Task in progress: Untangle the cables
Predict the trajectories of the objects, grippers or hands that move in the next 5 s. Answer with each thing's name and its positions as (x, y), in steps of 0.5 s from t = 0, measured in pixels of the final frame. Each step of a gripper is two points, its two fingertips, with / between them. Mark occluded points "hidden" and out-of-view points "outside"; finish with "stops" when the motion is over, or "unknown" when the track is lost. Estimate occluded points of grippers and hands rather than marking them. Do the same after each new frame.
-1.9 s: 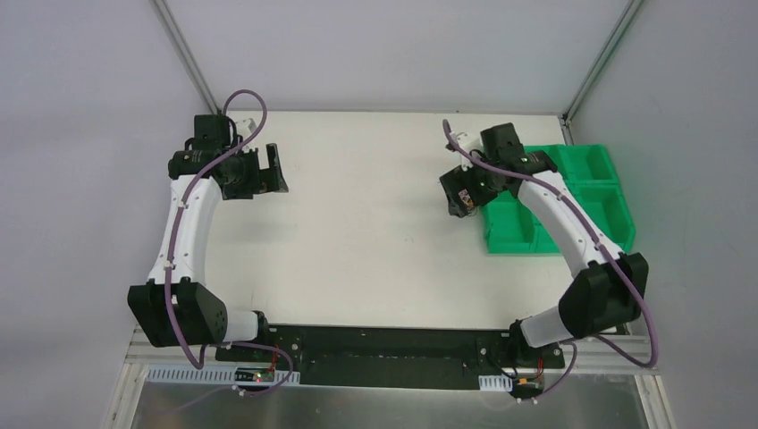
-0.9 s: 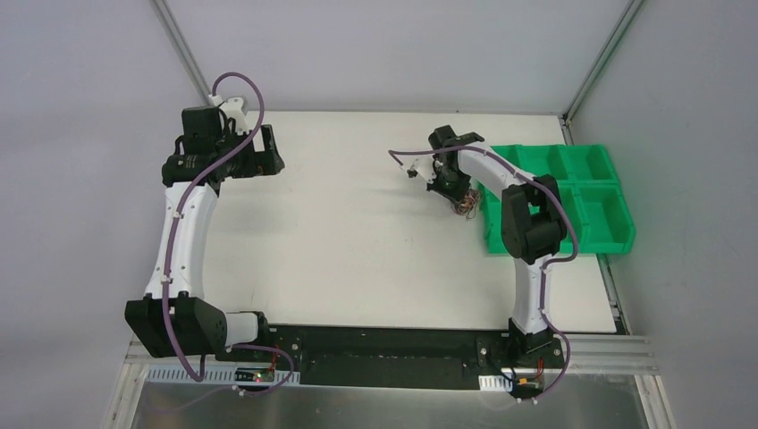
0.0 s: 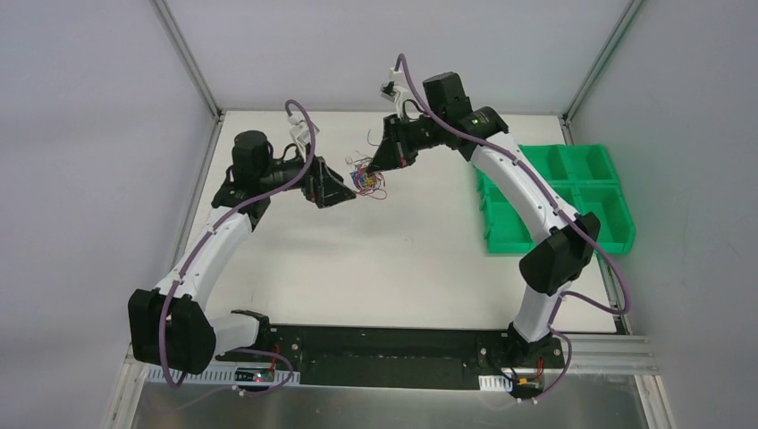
red cable: (370, 181) (372, 177) (388, 181) (380, 198) (356, 189) (367, 179) (379, 170) (388, 161) (368, 143) (391, 184) (408, 210)
blue cable: (362, 179) (365, 172) (382, 177) (373, 189) (342, 184) (338, 171) (335, 157) (329, 145) (283, 118) (256, 83) (264, 146)
yellow and blue cable bundle: (368, 180) (371, 173) (386, 178) (379, 192) (343, 185) (347, 175) (353, 164) (357, 154) (329, 124) (295, 140) (243, 216)
dark purple cable: (367, 179) (370, 173) (386, 178) (379, 194) (351, 186) (373, 178) (397, 170) (419, 163) (423, 170) (440, 192) (437, 198)
robot's left gripper: (344, 178)/(356, 192) (358, 184)/(358, 185) (343, 172)/(355, 199) (373, 196)/(373, 197) (329, 188)/(330, 189) (343, 168)/(344, 168) (350, 158)/(350, 158) (320, 139)/(321, 140) (262, 90)/(264, 90) (207, 22)/(209, 22) (254, 96)/(255, 96)
robot's right gripper: (368, 171)/(368, 171) (370, 161)/(370, 161) (387, 167)/(387, 167) (376, 180)/(376, 180) (433, 148)/(433, 148) (378, 180)/(398, 170) (362, 156)/(363, 156) (427, 167)/(427, 167) (433, 176)/(433, 176) (441, 191)/(443, 191) (443, 203)/(443, 203)

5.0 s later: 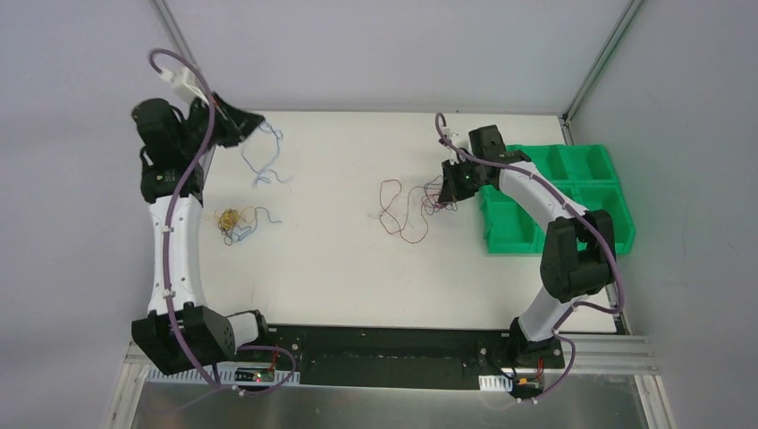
red cable: (409, 210) (390, 199) (392, 211) stops
blue cable: (265, 155) (291, 198) (319, 189) (343, 190) (387, 165) (455, 150) (530, 139) (606, 129) hidden hidden hidden
dark purple cable: (436, 198) (403, 181) (405, 203) stops
robot's left gripper: (262, 114)/(263, 114) (296, 151)/(296, 151) (321, 146)/(321, 146) (345, 150)/(346, 150) (341, 137)/(351, 143) (338, 129)/(354, 131) (339, 135)/(356, 136) (328, 142)/(347, 143) (313, 156)/(333, 154) (346, 194)/(358, 189) (371, 192)/(374, 190)
robot's right gripper: (440, 201)/(440, 201) (403, 179)/(413, 174) (385, 176)/(404, 161) (341, 175)/(350, 160) (376, 156)/(376, 156) (549, 112)/(549, 112) (615, 117)/(615, 117) (613, 142)/(613, 142) (583, 142)/(607, 147) (429, 183)/(447, 181) (400, 192)/(418, 189)

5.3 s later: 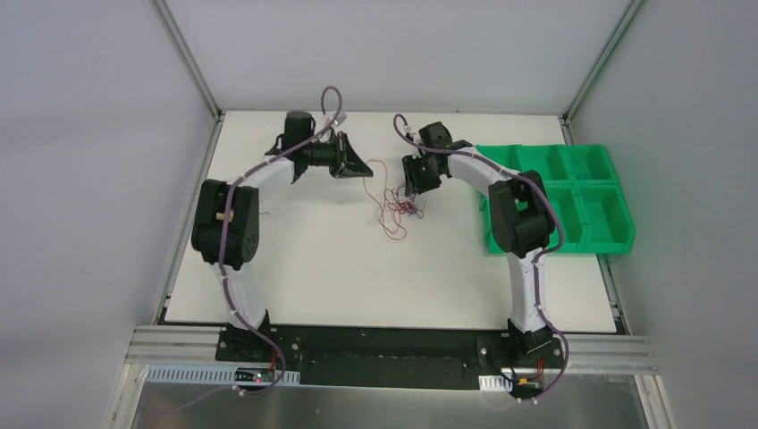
red cable: (390, 204) (352, 138) (332, 99) (313, 90) (274, 100) (232, 102) (189, 98) (145, 95) (272, 70) (311, 85) (309, 104)
dark purple cable: (407, 204) (403, 197) (399, 199) (396, 204) (394, 206) (390, 208) stops
robot's left gripper: (372, 171)/(372, 170) (318, 50)/(318, 51) outside outside outside outside outside outside outside outside outside
robot's right gripper: (407, 194)/(417, 192) (412, 194)/(417, 193) (406, 197)/(410, 195) (402, 199)/(409, 196) (401, 201)/(409, 198) (415, 204)/(415, 204) (443, 201)/(443, 201) (406, 192)/(414, 191) (382, 151)/(403, 145) (323, 85)/(339, 69) (292, 127)/(310, 113)

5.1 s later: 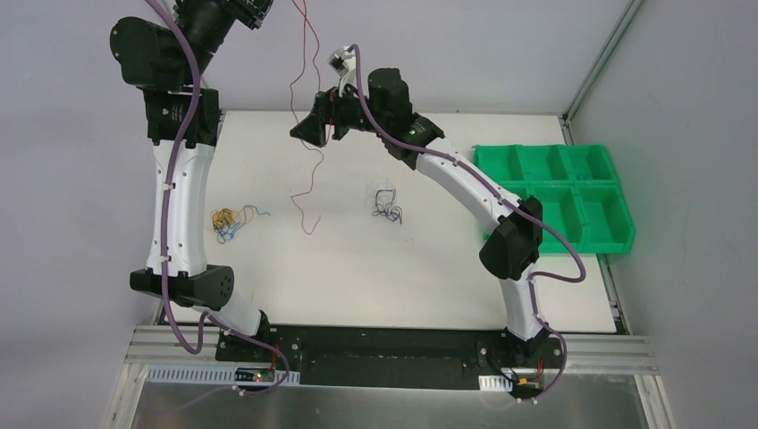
red cable: (308, 109) (317, 97) (340, 127) (332, 136) (325, 138) (328, 128) (332, 121) (338, 123) (342, 124) (338, 123) (369, 118)
robot's left gripper: outside outside (272, 112)/(273, 112) (282, 79)/(282, 79) (287, 45)/(288, 45) (299, 39)/(300, 39) (309, 33)/(309, 33) (319, 34)/(320, 35) (318, 32)/(319, 32) (318, 32)/(319, 33) (292, 52)/(292, 52)
robot's right gripper: (291, 133)/(308, 119) (311, 142)/(311, 142) (324, 109)/(334, 99) (362, 157)/(382, 146) (336, 148)/(353, 128) (304, 151)/(321, 121) (324, 162)/(341, 134) (333, 140)/(355, 110) (340, 129)/(349, 117) (327, 124)/(337, 113) (343, 115)/(343, 115)

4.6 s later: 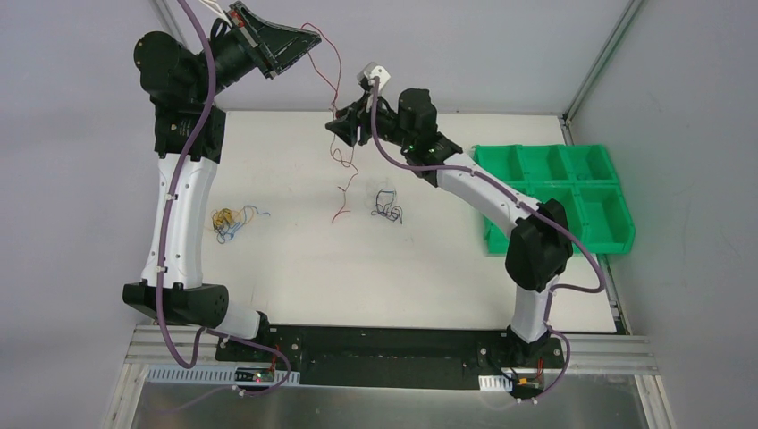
red cable: (338, 123) (374, 117) (417, 110) (502, 119) (560, 127) (542, 154) (540, 160) (556, 143) (529, 182) (505, 215) (503, 226)
robot's left gripper: (318, 32)/(319, 33) (286, 62)/(286, 62) (359, 141)/(369, 140) (351, 124)/(367, 125) (352, 129)/(368, 128) (351, 130)/(367, 130) (351, 133)/(367, 132) (350, 133)/(366, 132) (349, 132)/(365, 132) (348, 138)/(365, 136) (348, 139)/(365, 138)
robot's right gripper: (326, 124)/(335, 115) (352, 108)/(352, 108) (421, 58)/(421, 58) (539, 58)/(539, 58) (576, 78)/(576, 78) (565, 100)/(565, 100) (562, 110)/(562, 110) (575, 91)/(575, 91) (538, 139)/(538, 139) (513, 179)/(513, 179) (504, 193)/(504, 193)

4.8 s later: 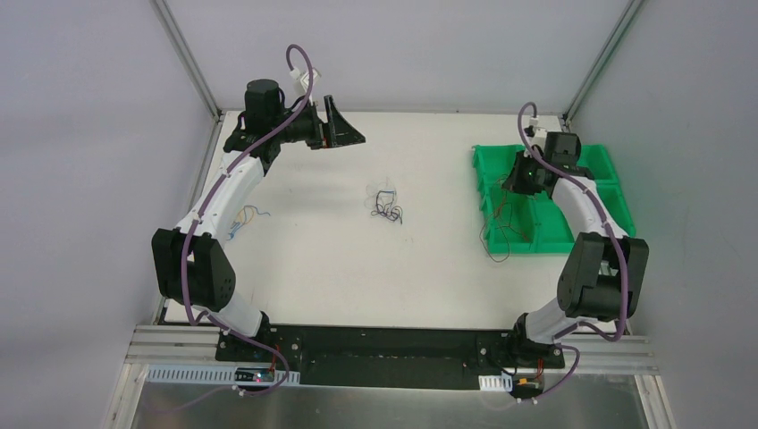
robot's left gripper: (348, 139)/(365, 137) (348, 140)/(364, 138) (347, 141)/(364, 140) (347, 141)/(364, 140) (347, 141)/(364, 141) (346, 144)/(363, 144) (346, 144)/(363, 144) (347, 142)/(364, 141) (345, 142)/(362, 141) (343, 141)/(361, 141) (352, 168)/(367, 165)
robot's right gripper: (504, 186)/(504, 186) (508, 202)/(508, 202) (497, 208)/(502, 207) (497, 202)/(517, 200) (475, 259)/(489, 250) (479, 265)/(488, 258) (495, 244)/(495, 244) (505, 224)/(505, 224) (502, 223)/(502, 223) (501, 207)/(519, 203) (462, 180)/(485, 176)

